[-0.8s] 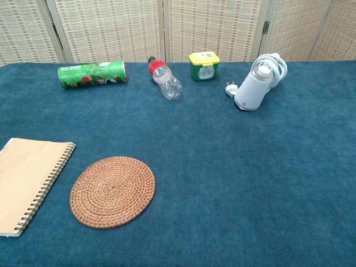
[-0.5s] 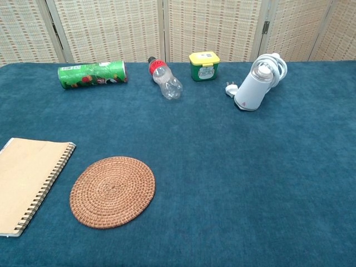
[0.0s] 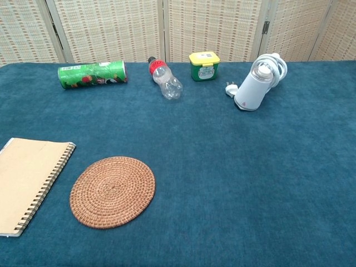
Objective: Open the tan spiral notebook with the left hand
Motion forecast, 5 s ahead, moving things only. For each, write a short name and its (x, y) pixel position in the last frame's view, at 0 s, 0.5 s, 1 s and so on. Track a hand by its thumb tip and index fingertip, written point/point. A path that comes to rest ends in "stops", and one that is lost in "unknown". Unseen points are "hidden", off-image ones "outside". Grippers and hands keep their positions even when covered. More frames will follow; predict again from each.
tan spiral notebook: (16, 183) (16, 183) (16, 183) (16, 183) (16, 183) (28, 182) (45, 178) (56, 172) (61, 172) (64, 174) (69, 179)
round woven coaster: (112, 192) (112, 192) (112, 192) (112, 192) (112, 192) (112, 192) (124, 190) (136, 190) (144, 191) (147, 190) (148, 190)
left robot hand: outside outside outside outside (0, 174)/(6, 142) (0, 170)/(21, 139) (0, 167)/(34, 132) (10, 160)/(50, 128) (28, 151)/(56, 138) (55, 129)/(66, 140) (95, 117)/(102, 140)

